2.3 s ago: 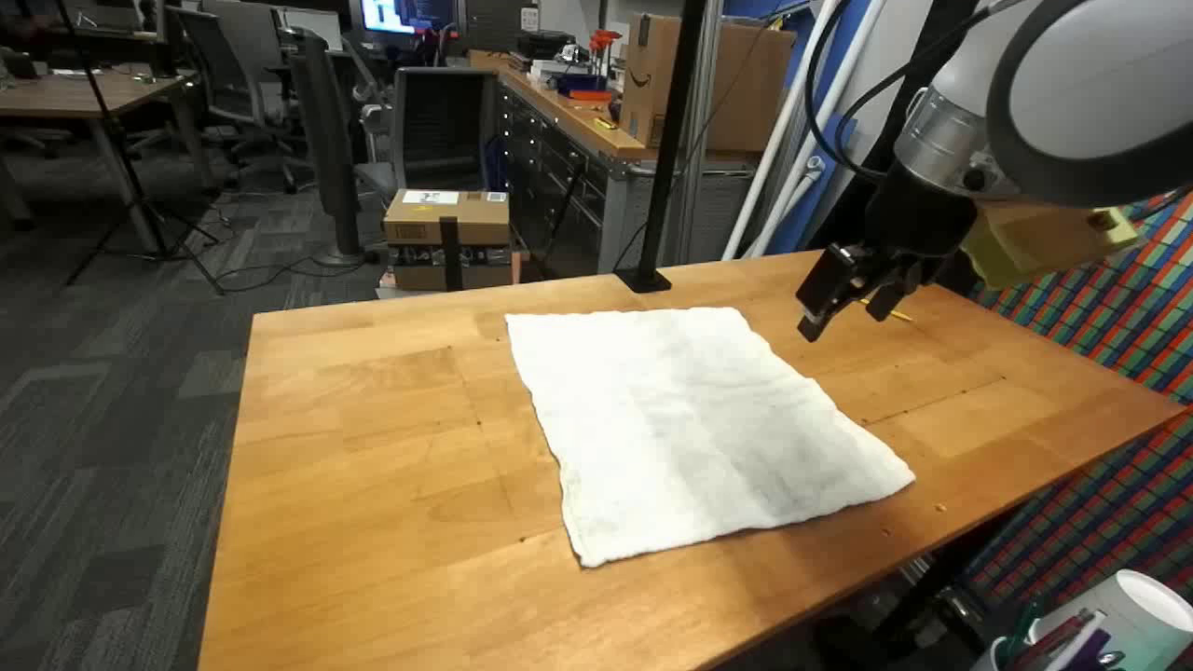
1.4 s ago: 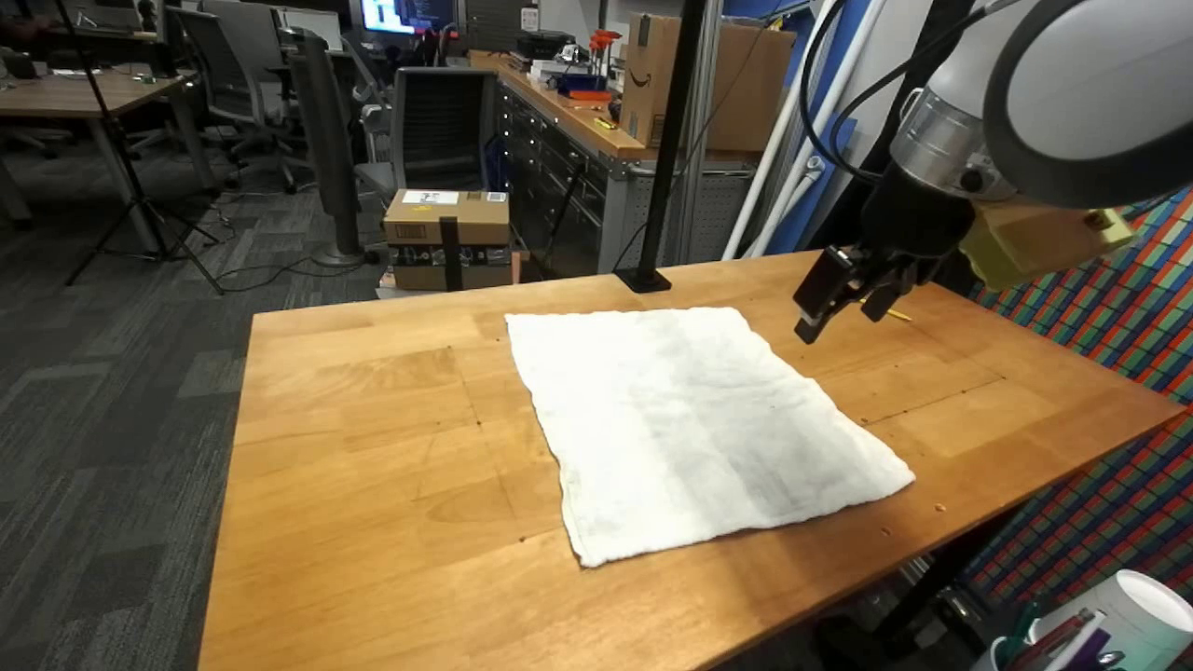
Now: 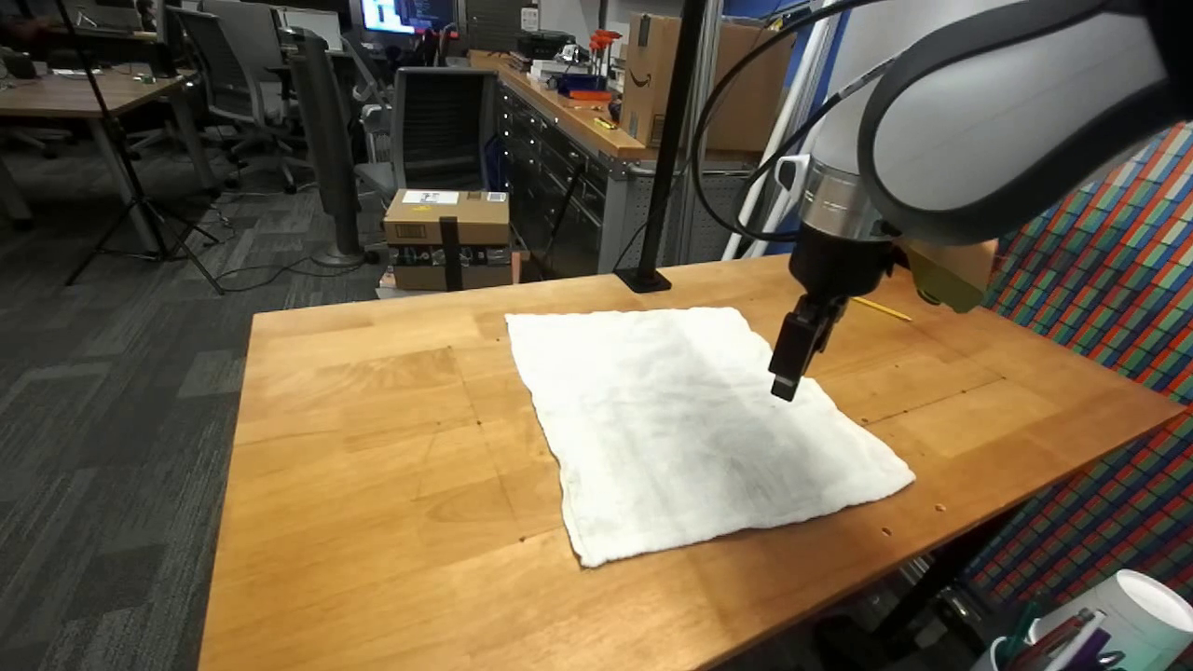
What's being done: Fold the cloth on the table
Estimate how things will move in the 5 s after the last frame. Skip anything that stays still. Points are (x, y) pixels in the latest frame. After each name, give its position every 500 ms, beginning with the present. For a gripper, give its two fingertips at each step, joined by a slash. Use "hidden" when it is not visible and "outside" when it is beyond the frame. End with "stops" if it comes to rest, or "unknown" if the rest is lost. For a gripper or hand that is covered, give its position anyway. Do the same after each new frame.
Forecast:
gripper: (812, 348)/(783, 393) (828, 352)/(798, 393) (834, 333)/(796, 370) (872, 346)/(832, 381) (890, 383)/(850, 420) (903, 403)/(861, 438) (907, 420)/(864, 452) (892, 438)/(851, 470) (885, 450)/(853, 471) (869, 455)/(863, 459) (841, 451)/(837, 456)

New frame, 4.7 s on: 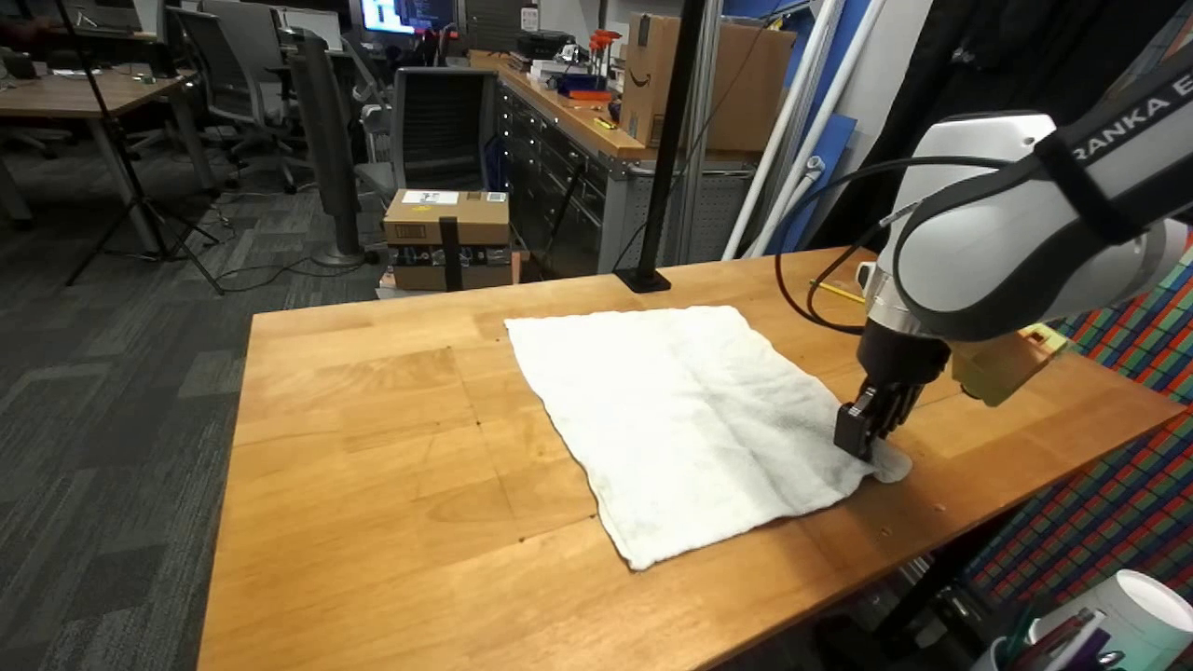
white cloth: (693, 421) (679, 421) (665, 419) (646, 411) (638, 407) (630, 403) (621, 399) (607, 392) (595, 386) (590, 379) (587, 376)
gripper: (864, 456)/(859, 460) (823, 438)/(819, 443) (766, 397)/(764, 403) (714, 362)/(712, 367) (668, 364)/(665, 369) (633, 363)/(631, 368) (613, 335)/(610, 341) (593, 340)/(590, 345) (578, 328)/(575, 333) (566, 301)/(563, 307) (564, 312)/(561, 318)

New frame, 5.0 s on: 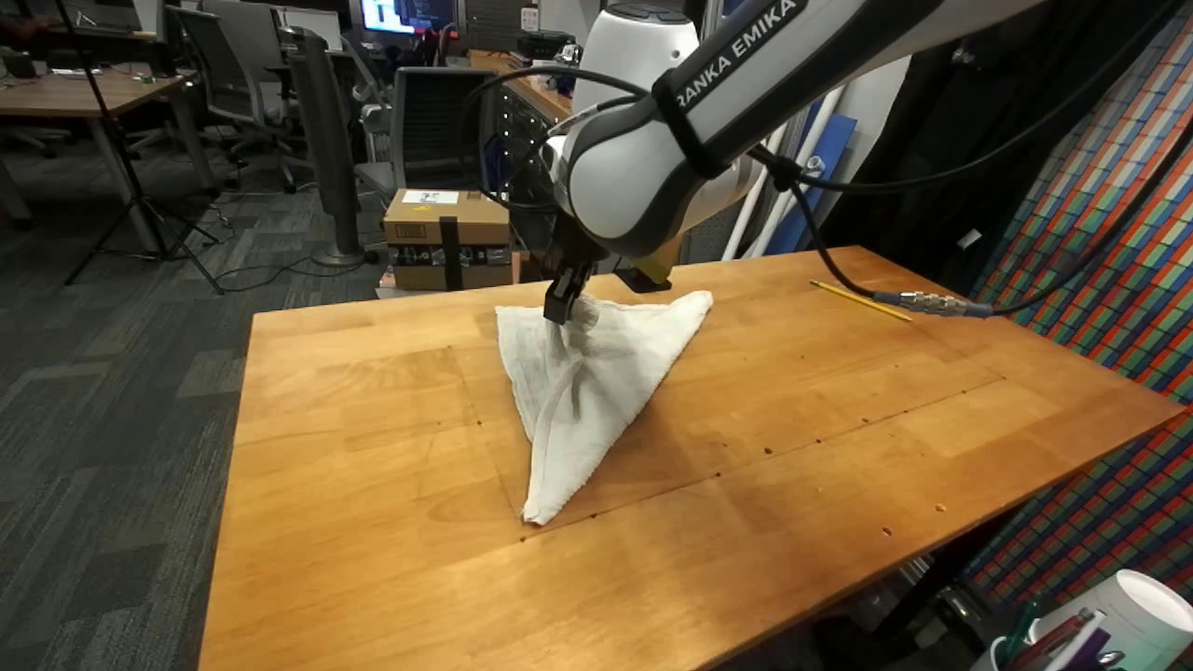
gripper: (564, 312)/(561, 318) (545, 331)/(543, 336) (533, 331)/(530, 337) (532, 321)/(522, 347) (537, 306)/(518, 353) (549, 275)/(528, 322) (588, 268)/(566, 316) (651, 255)/(629, 297) (675, 254)/(652, 293) (690, 260)/(668, 296) (697, 273)/(675, 307)

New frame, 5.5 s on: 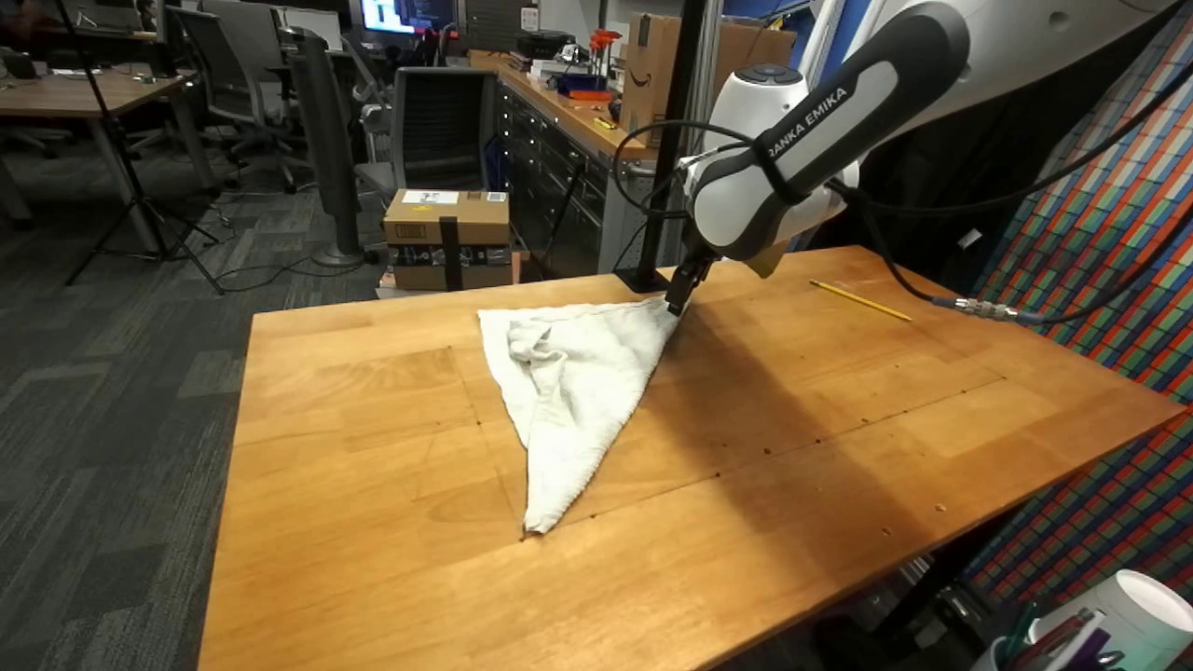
white cloth: (576, 382) (577, 381) (578, 380) (578, 380) (578, 376) (578, 374) (582, 371) (582, 371) (576, 371) (574, 362) (574, 356)
gripper: (698, 279)/(676, 312) (691, 294)/(676, 314) (677, 305)/(676, 307) (677, 304)/(675, 307) (663, 287)/(661, 290) (646, 260)/(644, 263) (648, 245)/(645, 248) (636, 256)/(634, 260) (605, 258)/(603, 262) (591, 229)/(589, 234) (598, 221)/(596, 227)

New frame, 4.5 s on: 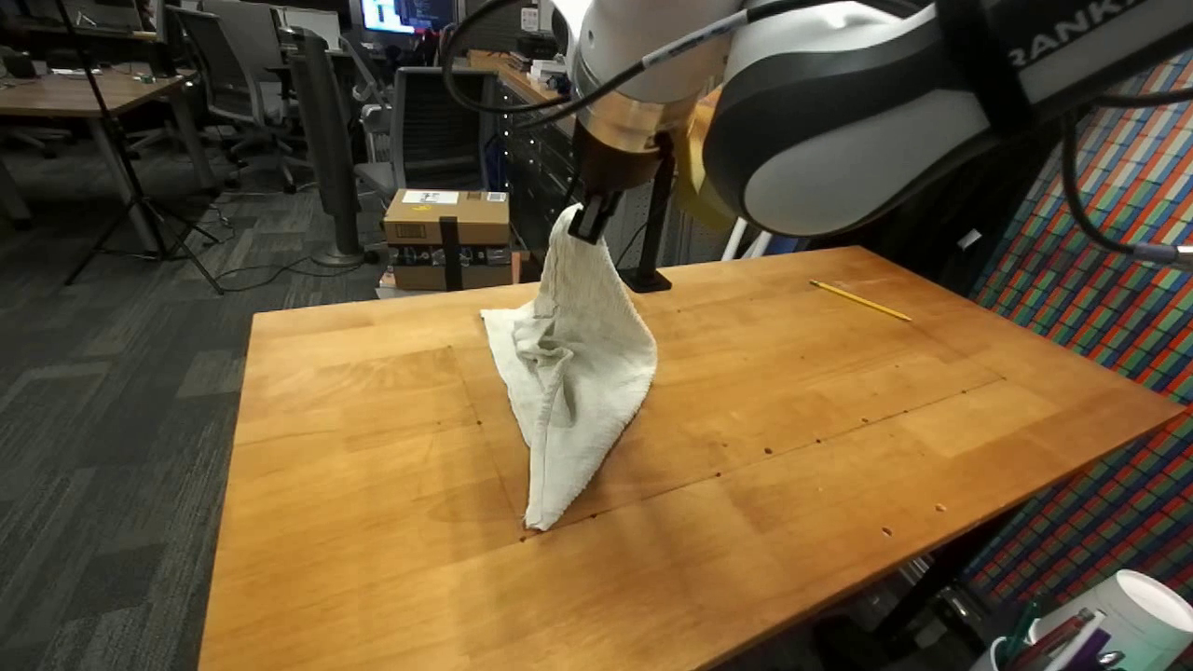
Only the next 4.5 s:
white cloth: (574, 362) (574, 356) (574, 366) (573, 384) (572, 396) (571, 401) stops
gripper: (591, 227)/(589, 232) (599, 221)/(596, 227) (603, 240)/(601, 247) (617, 305)/(616, 311) (623, 356)/(621, 363) (617, 386)/(615, 395) (620, 374)/(613, 438) (667, 351)/(640, 434) (800, 287)/(759, 344) (821, 282)/(780, 339)

